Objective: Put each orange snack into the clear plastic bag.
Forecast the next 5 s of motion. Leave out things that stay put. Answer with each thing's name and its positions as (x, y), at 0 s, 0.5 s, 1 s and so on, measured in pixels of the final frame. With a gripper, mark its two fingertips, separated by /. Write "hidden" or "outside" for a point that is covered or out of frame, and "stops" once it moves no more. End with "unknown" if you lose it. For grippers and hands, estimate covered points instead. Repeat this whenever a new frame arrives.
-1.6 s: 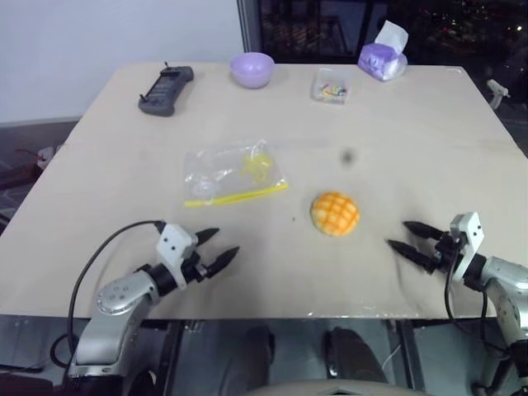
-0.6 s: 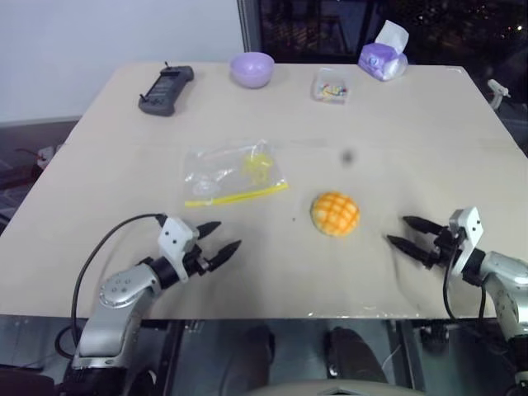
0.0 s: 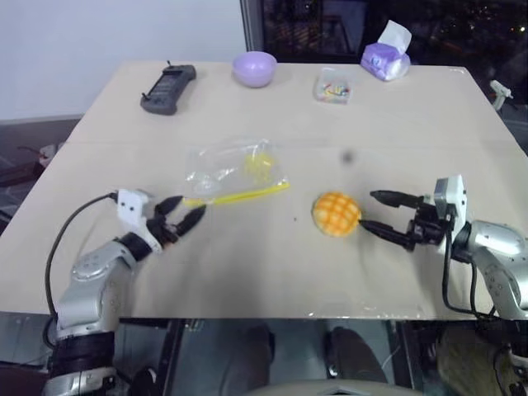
clear plastic bag with yellow zipper: (234, 173) (236, 172) (238, 172) (252, 171) (269, 170) (276, 165) (265, 156) (258, 151) (260, 151) (262, 157) (261, 164)
round orange bun: (337, 214) (337, 214) (338, 214) (336, 213) (333, 213) (328, 211) (325, 201) (322, 199) stops
left gripper: (183, 196)/(206, 205) (195, 180)/(207, 187) (206, 164)/(209, 168) (224, 166)/(226, 169) (240, 167)/(242, 170) (250, 164)/(252, 167) (249, 160)/(251, 162) (247, 154)/(249, 157) (249, 158)/(251, 160) (252, 159)/(253, 161) (254, 160)/(256, 163)
right gripper: (358, 221)/(370, 193) (358, 219)/(370, 191) (357, 216)/(370, 190) (341, 211)/(350, 192) (320, 205)/(325, 195) (302, 198)/(304, 193) (297, 185)/(300, 181) (291, 177)/(294, 173) (288, 163)/(292, 158) (279, 159)/(282, 154) (280, 170)/(283, 162)

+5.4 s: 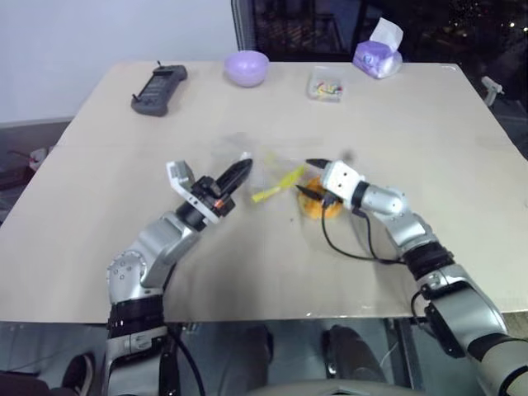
clear plastic bag with yellow zipper: (259, 166) (262, 165) (265, 164) (267, 157) (290, 125) (292, 128) (292, 129) (292, 131) stops
round orange bun: (321, 199) (328, 199) (330, 198) (332, 198) (333, 197) (331, 196) (330, 195) (329, 195) (329, 195) (326, 194) (324, 193)
left gripper: (250, 158)/(252, 161) (247, 157)/(249, 161) (244, 156)/(245, 163) (233, 147)/(233, 159) (229, 110)/(243, 112) (262, 123)/(276, 142) (271, 127)/(282, 144) (271, 132)/(276, 139) (271, 134)/(273, 138) (262, 132)/(274, 153) (264, 126)/(278, 148)
right gripper: (295, 185)/(305, 161) (301, 176)/(310, 153) (298, 168)/(303, 154) (298, 156)/(298, 150) (316, 118)/(320, 113) (312, 112)/(316, 108) (306, 112)/(309, 108) (301, 115)/(304, 111) stops

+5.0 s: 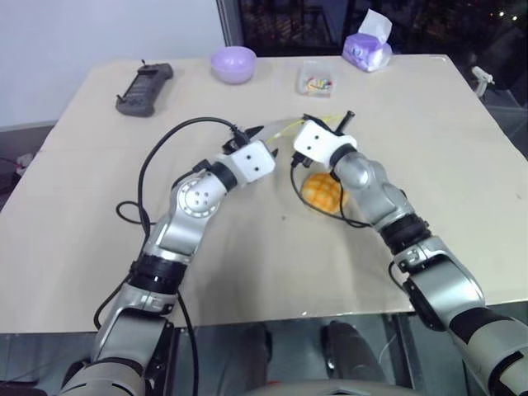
clear plastic bag with yellow zipper: (292, 134) (292, 135) (291, 140) (293, 141) (296, 144) (297, 146) (296, 144) (293, 144) (293, 144) (298, 148) (304, 153)
round orange bun: (324, 193) (324, 193) (324, 193) (324, 193) (324, 193) (324, 193) (325, 193) (328, 194) (327, 193) (334, 173) (332, 166)
left gripper: (264, 126)/(278, 148) (272, 137)/(274, 142) (271, 139)/(273, 144) (274, 139)/(276, 143) (278, 142)/(280, 145) (281, 148)/(283, 152) (278, 150)/(280, 154) (275, 152)/(276, 156) (275, 153)/(276, 157) (280, 157)/(282, 161) (290, 163)/(291, 168)
right gripper: (302, 118)/(304, 114) (301, 122)/(306, 112) (299, 134)/(316, 105) (305, 130)/(317, 117) (306, 141)/(312, 130) (304, 152)/(316, 124) (308, 168)/(326, 137) (320, 205)/(343, 182) (329, 200)/(338, 191) (337, 179)/(349, 170) (335, 168)/(347, 161)

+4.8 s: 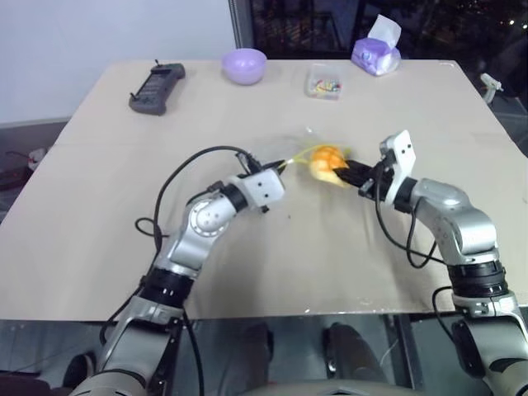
clear plastic bag with yellow zipper: (300, 151) (310, 157) (314, 160) (311, 162) (309, 165) (309, 164) (309, 165) (318, 156) (332, 139) (330, 149) (329, 156)
round orange bun: (330, 166) (334, 165) (323, 165) (319, 167) (314, 169) (313, 169) (315, 168) (323, 160) (336, 147) (325, 154) (320, 157)
left gripper: (285, 160)/(286, 164) (297, 168)/(299, 173) (306, 179)/(308, 183) (303, 174)/(304, 178) (299, 168)/(301, 173) (296, 165)/(298, 170) (296, 168)/(298, 173) (296, 152)/(298, 157) (294, 120)/(296, 126) (299, 128)/(301, 135) (307, 142)/(308, 148)
right gripper: (332, 170)/(345, 161) (340, 166)/(351, 161) (327, 167)/(340, 160) (328, 178)/(343, 167) (330, 190)/(345, 174) (342, 191)/(358, 170) (349, 177)/(358, 163) (359, 145)/(362, 137) (376, 104)/(378, 98) (350, 135)/(359, 111) (317, 156)/(324, 125)

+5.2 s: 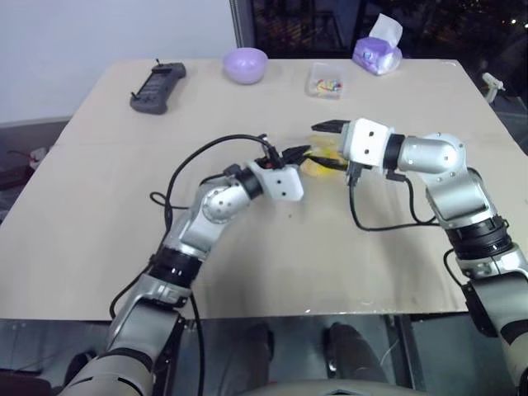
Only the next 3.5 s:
clear plastic bag with yellow zipper: (330, 157) (329, 156) (329, 156) (327, 154) (321, 155) (314, 153) (319, 136) (313, 160)
round orange bun: (321, 158) (320, 157) (320, 157) (318, 157) (318, 157) (310, 159) (320, 144) (325, 162)
left gripper: (310, 146)/(311, 152) (309, 141)/(309, 147) (309, 141)/(309, 147) (301, 136)/(302, 143) (289, 134)/(290, 141) (273, 120)/(275, 128) (282, 106)/(284, 111) (285, 174)/(285, 179)
right gripper: (307, 156)/(311, 127) (308, 148)/(308, 138) (309, 146)/(309, 139) (314, 144)/(314, 136) (328, 141)/(328, 134) (352, 139)/(353, 134) (362, 116)/(364, 109) (360, 183)/(361, 177)

